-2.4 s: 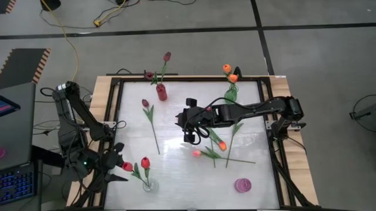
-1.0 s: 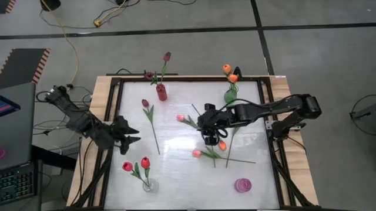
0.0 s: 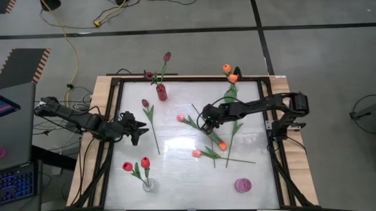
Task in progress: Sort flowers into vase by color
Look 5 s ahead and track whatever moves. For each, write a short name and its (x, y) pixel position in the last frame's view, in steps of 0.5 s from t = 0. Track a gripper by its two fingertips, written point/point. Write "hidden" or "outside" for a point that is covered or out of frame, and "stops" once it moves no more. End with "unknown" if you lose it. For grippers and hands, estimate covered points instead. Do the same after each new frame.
red tulip: (211, 134) (212, 134) (212, 135) (206, 130) (196, 121) (186, 113) (185, 113) (184, 112) (183, 112) (183, 113) (176, 112)
pink tulip: (221, 157) (224, 156) (228, 155) stops
robot's left gripper: (147, 125)/(149, 130) (147, 125)/(149, 130) (147, 125)/(149, 130) (147, 125)/(149, 130) (149, 121)/(151, 126) (158, 118)/(159, 124) (166, 116)/(167, 122) (178, 116)/(179, 123) (186, 115)/(187, 122) (187, 115)/(187, 119) (187, 116)/(187, 116)
robot's right gripper: (206, 123)/(209, 119) (207, 124)/(209, 121) (207, 122)/(207, 122) (204, 118)/(205, 118) (194, 108)/(194, 108) (184, 106)/(184, 106) (182, 107)/(182, 106) (182, 107)/(182, 106) (182, 108)/(182, 107) stops

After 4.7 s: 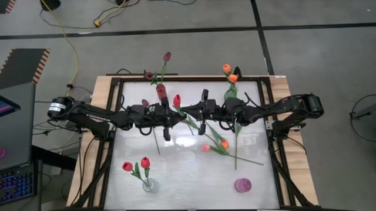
red tulip: (183, 113) (170, 110) (154, 106) (141, 122) (135, 137) (132, 145) (134, 153) (135, 158) (136, 161) (137, 164) (137, 166)
robot's left gripper: (187, 116)/(187, 117) (186, 117)/(186, 117) (161, 109)/(161, 109) (148, 129)/(148, 129) (141, 143)/(141, 143) (136, 153)/(136, 153) (137, 157)/(136, 157) (139, 166)/(139, 167) (139, 168)/(138, 168) (139, 168)/(139, 169) (142, 171)/(142, 171)
robot's right gripper: (182, 108)/(182, 107) (182, 113)/(182, 109) stops

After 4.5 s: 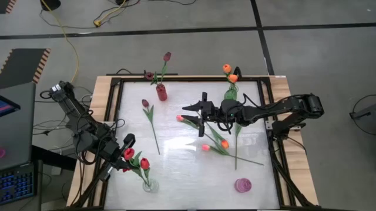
red tulip: (137, 164) (137, 166) (138, 168) (133, 168) (128, 170) (128, 178) (130, 188) (132, 191) (134, 191) (137, 190) (143, 192)
robot's left gripper: (139, 168)/(139, 169) (142, 171)/(142, 171) (142, 171)/(142, 172) (139, 171)/(139, 171) (135, 173)/(134, 174) (134, 187)/(134, 187) (136, 192)/(136, 193) (139, 193)/(139, 193) (139, 193)/(139, 193) (141, 191)/(139, 194) (142, 189)/(138, 197)

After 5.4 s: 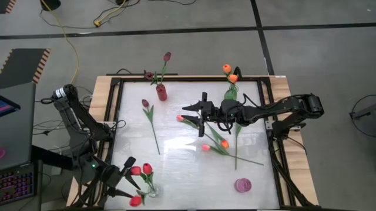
orange tulip: (211, 128) (211, 128) (211, 128) (211, 128) (211, 128) (211, 128) (211, 128) (211, 128) (210, 130) (203, 125) (192, 125)
robot's left gripper: (140, 191)/(135, 198) (135, 185)/(130, 193) (132, 162)/(129, 169) (143, 117)/(143, 124) (151, 114)/(152, 120) (159, 115)/(160, 121) (164, 117)/(165, 122) (166, 117)/(166, 122) (166, 117)/(166, 122) (170, 118)/(171, 123) (173, 118)/(174, 124)
robot's right gripper: (181, 116)/(182, 109) (181, 116)/(182, 109) (182, 117)/(183, 110) (186, 122)/(187, 116) (198, 124)/(200, 119) (210, 127)/(213, 123) (212, 130)/(215, 125) (213, 133)/(216, 129) (214, 132)/(214, 131) (207, 127)/(207, 127) (201, 124)/(200, 123)

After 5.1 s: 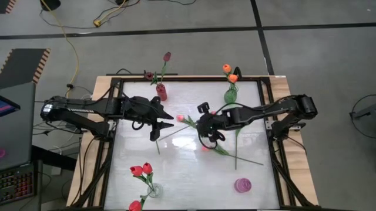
orange tulip: (190, 125) (181, 128) (182, 125) (179, 129) (177, 128) (177, 125) (180, 121) (180, 111) (181, 106) (183, 105) (185, 103)
robot's left gripper: (173, 119)/(174, 125) (174, 121)/(174, 125) (179, 125)/(179, 129) (179, 125)/(179, 129) (179, 125)/(179, 129) (179, 126)/(179, 127) (179, 125)/(179, 125) (180, 115)/(180, 115) (179, 109)/(179, 109) (181, 108)/(181, 108) (183, 109)/(183, 109)
robot's right gripper: (198, 122)/(198, 122) (185, 123)/(185, 122) (182, 122)/(181, 121) (182, 122)/(182, 122) (181, 121)/(180, 120) (181, 121)/(180, 120) (181, 123)/(180, 119) (184, 122)/(185, 116) (203, 116)/(204, 108) (198, 109)/(200, 102) (189, 111)/(191, 104)

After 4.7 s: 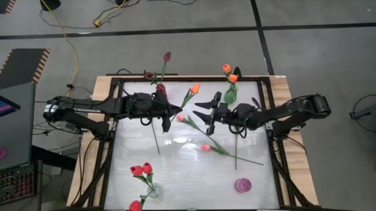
orange tulip: (184, 104) (186, 103) (190, 104) (194, 105) (200, 104) (217, 92) (233, 80) (246, 70) (237, 70) stops
robot's right gripper: (193, 110)/(195, 103) (184, 111)/(186, 104) (179, 109)/(181, 103) (180, 106)/(180, 105) (197, 105)/(197, 104) (234, 85)/(235, 84) (248, 75)/(249, 75) (243, 67)/(244, 66) (235, 68)/(236, 67) (234, 69)/(236, 68) (235, 71)/(237, 70)

